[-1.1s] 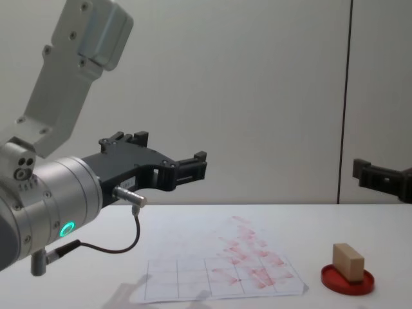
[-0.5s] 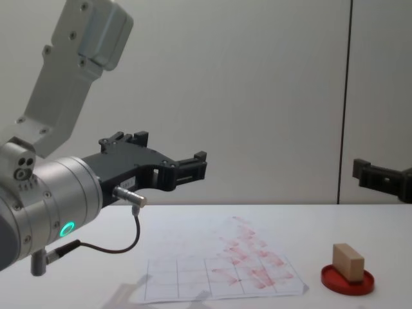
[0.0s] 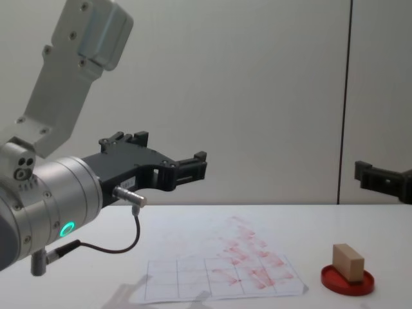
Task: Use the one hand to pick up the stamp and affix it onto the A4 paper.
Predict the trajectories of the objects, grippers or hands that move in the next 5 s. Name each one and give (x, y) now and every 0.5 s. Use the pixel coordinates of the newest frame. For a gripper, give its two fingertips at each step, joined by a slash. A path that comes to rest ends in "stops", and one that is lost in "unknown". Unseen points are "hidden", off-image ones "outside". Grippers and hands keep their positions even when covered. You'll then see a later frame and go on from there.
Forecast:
wooden block stamp: (348, 263) (348, 263) (348, 263) (348, 263) (349, 263) (349, 265) (342, 248) (332, 220) (313, 204) (287, 219) (269, 252)
round red ink pad: (348, 279) (348, 279) (348, 279) (348, 279) (348, 279) (347, 280) (345, 279) (341, 276) stops
right gripper: (359, 170)/(411, 164) (352, 199)/(408, 191) (344, 227)/(404, 218) (338, 242)/(386, 235) (342, 253)/(371, 248) (346, 259)/(364, 254) (340, 243)/(358, 238) (330, 213)/(348, 209) (312, 197)/(328, 192) (285, 212)/(299, 207) (265, 245)/(279, 241)

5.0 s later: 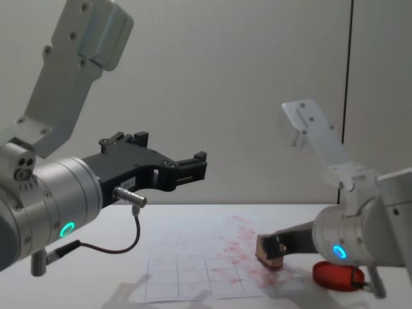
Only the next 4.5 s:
wooden block stamp: (269, 252) (265, 250) (260, 249) (256, 247) (290, 193) (318, 171) (337, 198) (340, 237) (335, 261) (335, 261)
A4 paper with grid and red marks: (216, 255) (212, 253) (209, 251) stops
right gripper: (265, 245)/(279, 241) (260, 245)/(274, 241) (255, 244)/(268, 241) (250, 244)/(263, 241) (285, 189)/(298, 186) (314, 166)/(327, 163) (333, 192)/(346, 188) (335, 231)/(349, 227) (324, 254)/(344, 250) (311, 241)/(352, 237)

